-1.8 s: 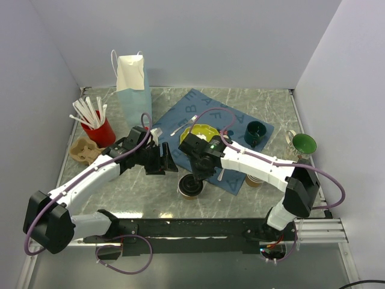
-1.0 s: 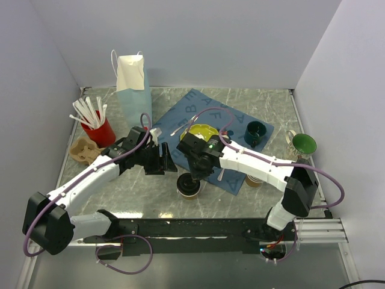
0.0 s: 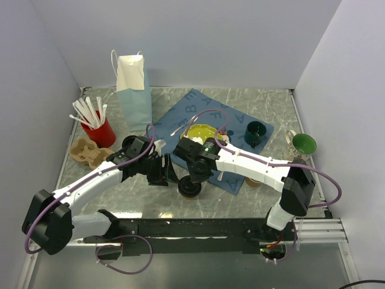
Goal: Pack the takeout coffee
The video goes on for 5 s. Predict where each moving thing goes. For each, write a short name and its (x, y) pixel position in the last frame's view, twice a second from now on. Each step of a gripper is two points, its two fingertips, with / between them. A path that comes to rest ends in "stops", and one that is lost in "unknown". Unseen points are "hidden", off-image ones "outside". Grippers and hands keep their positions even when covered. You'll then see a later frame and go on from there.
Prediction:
brown paper coffee cup with black lid: (189, 187) (189, 188) (189, 188) (188, 189) (188, 189) (188, 189) (191, 190) (194, 191) (198, 193) stops
robot's left gripper: (167, 184)/(178, 182) (168, 184)/(179, 182) (169, 185)/(180, 182) (173, 188)/(183, 186) (176, 188)/(182, 186) (177, 190)/(183, 188) (180, 191)/(186, 189) (183, 192)/(189, 190) (188, 192)/(194, 191) stops
robot's right gripper: (198, 182)/(198, 182) (199, 181)/(199, 181) (197, 182)/(197, 182) (196, 183)/(196, 183) (195, 183)/(195, 183) (195, 183)/(196, 183) (193, 186)/(198, 185) (195, 189)/(195, 188) (193, 190)/(193, 190) (199, 195)/(199, 195) (199, 196)/(199, 196)

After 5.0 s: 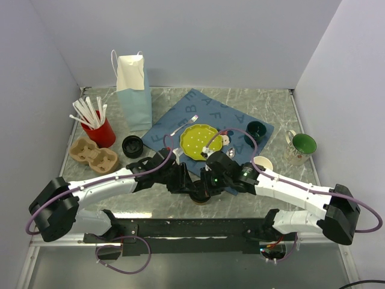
brown paper coffee cup with black lid: (200, 193) (202, 192) (203, 192) (204, 192) (203, 192) (200, 191) (201, 191) (204, 191) (204, 191) (214, 197) (230, 198)
robot's left gripper: (189, 193)/(195, 191) (190, 193)/(196, 191) (191, 192)/(197, 191) (192, 192)/(198, 191) (191, 193)/(197, 191) (187, 191)/(196, 189) (180, 185)/(194, 183) (168, 180)/(188, 178) (166, 181)/(186, 179) (161, 175)/(181, 172) (160, 174)/(181, 170)
robot's right gripper: (199, 196)/(199, 196) (202, 191)/(202, 191) (215, 178)/(218, 178) (214, 185)/(217, 185) (213, 188)/(215, 188) (213, 182)/(215, 182) (212, 176)/(215, 176) (209, 184)/(214, 183) (210, 187)/(214, 186) (220, 190)/(220, 190) (251, 202)/(251, 202)

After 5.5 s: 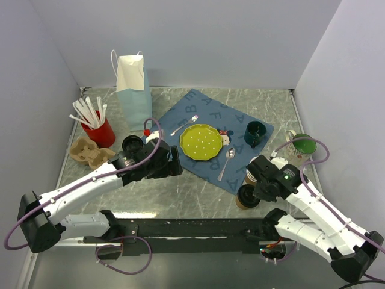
light blue paper bag: (135, 93) (135, 93) (135, 93) (135, 93) (135, 93) (135, 93) (135, 93) (140, 91) (150, 89) (161, 105) (175, 151)
robot's left gripper: (160, 173)/(181, 170) (159, 171)/(180, 169) (156, 166)/(176, 163) (140, 135)/(161, 125) (101, 108)/(113, 90) (117, 100)/(124, 82) (123, 97)/(128, 82) (127, 89)/(128, 89) (135, 76)/(135, 76) (141, 74)/(141, 74) (145, 135)/(145, 135)
robot's right gripper: (260, 196)/(260, 196) (261, 195)/(261, 195) (257, 190)/(259, 191) (243, 160)/(253, 161) (219, 157)/(238, 152) (215, 154)/(233, 146) (216, 152)/(235, 145) (218, 150)/(238, 143) (226, 139)/(248, 134) (237, 132)/(260, 128) (245, 123)/(269, 120)

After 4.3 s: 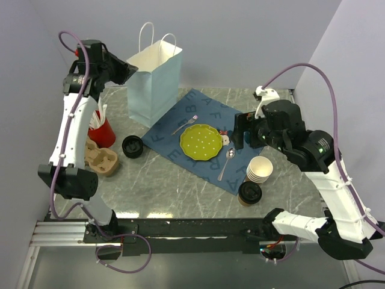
light blue paper bag: (155, 82) (169, 130) (179, 169) (179, 170) (179, 170) (179, 172) (174, 176) stops
robot's left gripper: (136, 68)/(136, 68) (144, 101)/(144, 101) (148, 158)/(149, 156) (133, 156)/(142, 148) (113, 140)/(127, 125) (81, 147)/(87, 128) (84, 161)/(87, 147) (86, 154)/(88, 143) (88, 156)/(91, 147) stops
robot's right gripper: (232, 136)/(255, 131) (242, 124)/(266, 120) (241, 128)/(264, 124) (213, 141)/(229, 137) (209, 151)/(213, 150) (208, 157)/(208, 157) (201, 160)/(204, 161) (210, 140)/(217, 141) (213, 138)/(220, 138) stops

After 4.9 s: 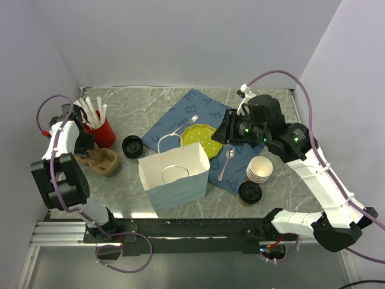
robot's left gripper: (87, 158)/(91, 149) (90, 158)/(95, 149) (87, 159)/(92, 151) (86, 160)/(92, 152) (87, 157)/(89, 155) (82, 156)/(87, 149) (85, 163)/(92, 154) (84, 163)/(92, 154) (84, 164)/(92, 154) stops

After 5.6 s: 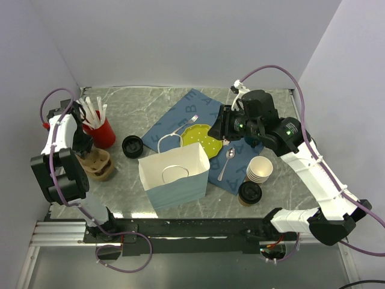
brown pulp cup carrier: (86, 156) (81, 154) (85, 150) (98, 139) (134, 133) (146, 111) (149, 121) (152, 132) (156, 143) (155, 144) (155, 148)
robot's left gripper: (83, 159)/(87, 153) (78, 155)/(83, 149) (83, 153)/(88, 146) (93, 142)/(99, 137) (131, 135)/(137, 132) (142, 111)/(149, 110) (146, 113)/(153, 113) (145, 132)/(152, 133) (151, 143)/(157, 145) (150, 143)/(156, 146) (150, 148)/(155, 151)
robot's right gripper: (208, 133)/(216, 133) (209, 127)/(217, 126) (208, 113)/(216, 113) (202, 103)/(211, 101) (185, 95)/(195, 94) (188, 95)/(198, 93) (199, 133)/(207, 129) (197, 143)/(204, 137) (200, 137)/(208, 134) (196, 122)/(204, 120) (195, 122)/(203, 120)

